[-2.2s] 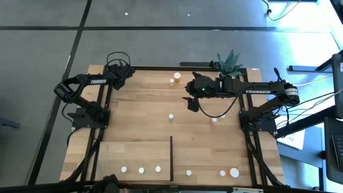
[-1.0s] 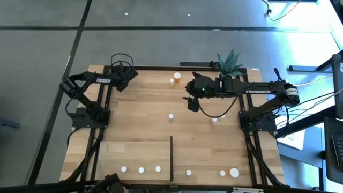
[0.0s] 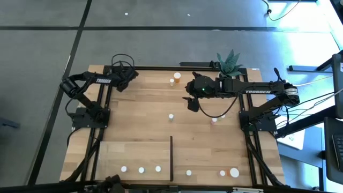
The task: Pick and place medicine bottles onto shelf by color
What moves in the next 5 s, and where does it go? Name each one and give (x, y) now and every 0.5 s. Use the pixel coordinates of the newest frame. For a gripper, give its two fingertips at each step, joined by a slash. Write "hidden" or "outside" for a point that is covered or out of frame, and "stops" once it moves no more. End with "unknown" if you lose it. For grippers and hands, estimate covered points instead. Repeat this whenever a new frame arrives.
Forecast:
robot's left gripper: (114, 75)/(121, 73) (117, 75)/(124, 74) (116, 74)/(123, 72) (115, 74)/(123, 72) (114, 75)/(124, 72) (114, 74)/(123, 70) (115, 74)/(122, 70) (116, 74)/(123, 71) (120, 77)/(127, 75) (127, 79)/(134, 79) (128, 73)/(135, 77)

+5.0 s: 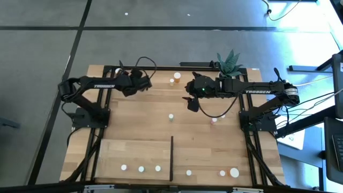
robot's left gripper: (128, 73)/(135, 77) (113, 71)/(120, 76) (117, 67)/(125, 72) (116, 68)/(123, 72) (118, 71)/(125, 75) (115, 69)/(126, 74) (117, 70)/(129, 74) stops

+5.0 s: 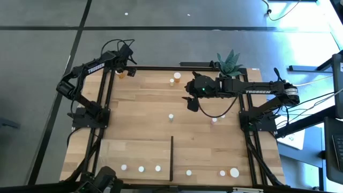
robot's left gripper: (117, 68)/(129, 72) (117, 69)/(129, 74) (117, 70)/(129, 75) (117, 70)/(129, 75) (118, 69)/(129, 73) (119, 71)/(130, 76) (118, 70)/(130, 74) (111, 71)/(123, 76) (113, 72)/(124, 76) (116, 69)/(127, 74) (116, 69)/(127, 74)

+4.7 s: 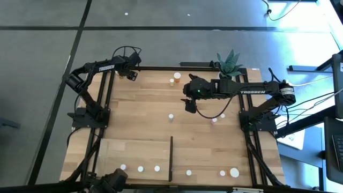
orange medicine bottle with white cap: (120, 73) (120, 73) (120, 73) (121, 74) (123, 76) (126, 77) stops
robot's left gripper: (116, 69)/(127, 74) (116, 70)/(127, 75) (116, 71)/(127, 77) (119, 72)/(129, 79) (123, 74)/(133, 81) (121, 72)/(131, 78) (120, 71)/(131, 76) (120, 73)/(131, 78) (121, 72)/(132, 77) stops

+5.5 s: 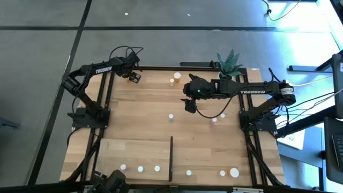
orange medicine bottle with white cap: (128, 78) (129, 80) (128, 84) (118, 96) (118, 106) (122, 115) (118, 132) (114, 147) (109, 156) (108, 161) (108, 164)
robot's left gripper: (125, 74)/(131, 77) (127, 75)/(133, 79) (125, 79)/(131, 84) (118, 89)/(123, 94) (120, 98)/(122, 105) (123, 108)/(123, 115) (119, 125)/(118, 133) (116, 140)/(115, 148) (109, 150)/(110, 158) (110, 155)/(110, 163) (110, 158)/(110, 166)
robot's right gripper: (181, 99)/(184, 90) (180, 103)/(182, 93) (181, 111)/(180, 102) (181, 113)/(179, 104) (181, 118)/(176, 108) (180, 118)/(176, 108) (180, 118)/(176, 108) (180, 118)/(175, 108) (181, 121)/(175, 112) stops

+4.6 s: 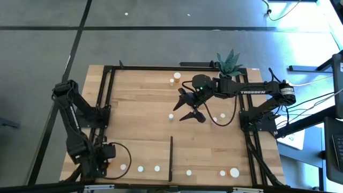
robot's left gripper: (110, 155)/(110, 163) (110, 157)/(110, 166) (111, 157)/(111, 165) (111, 158)/(111, 166) (112, 159)/(111, 168) (112, 159)/(111, 168) (112, 159)/(111, 168) (112, 158)/(111, 171) (111, 160)/(109, 174) (109, 147)/(109, 160) (108, 145)/(110, 157)

